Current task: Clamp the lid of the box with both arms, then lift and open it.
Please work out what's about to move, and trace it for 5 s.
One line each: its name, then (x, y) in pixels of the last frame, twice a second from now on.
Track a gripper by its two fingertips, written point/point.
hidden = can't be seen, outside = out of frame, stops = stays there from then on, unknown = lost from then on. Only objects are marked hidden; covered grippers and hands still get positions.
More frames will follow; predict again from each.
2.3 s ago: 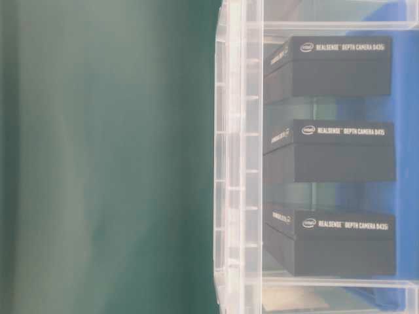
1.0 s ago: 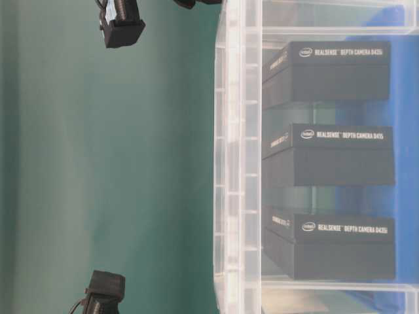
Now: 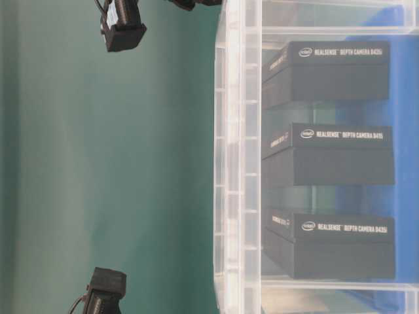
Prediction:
clear plastic lid: (228, 158) (214, 158) (198, 157) (189, 157) (185, 157) (183, 157) (187, 157) (212, 157) (250, 157) (360, 157) (387, 157)

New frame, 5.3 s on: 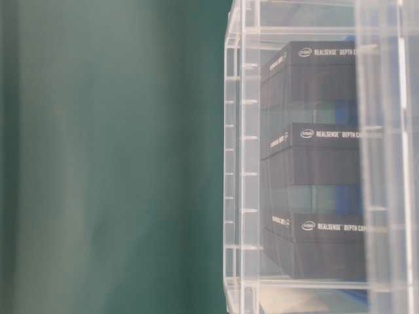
left gripper: outside outside outside outside outside outside (50, 288)/(42, 281) (84, 296)/(76, 289) (101, 301)/(94, 296) (99, 304)/(91, 299) (94, 310)/(85, 305)
right gripper: outside outside outside outside outside outside (52, 5)/(45, 7) (94, 16)/(87, 18) (111, 18)/(104, 21) (116, 19)/(108, 23) (121, 16)/(113, 21)

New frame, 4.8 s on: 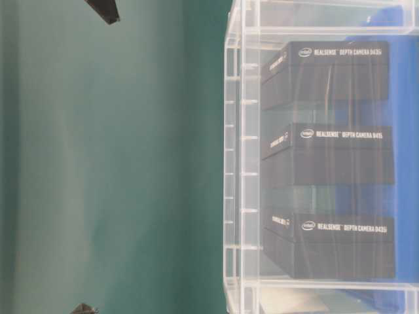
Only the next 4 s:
right gripper: (118, 20)/(111, 24) (123, 14)/(115, 19) (124, 14)/(115, 19) (125, 14)/(116, 18) (127, 13)/(118, 18) stops

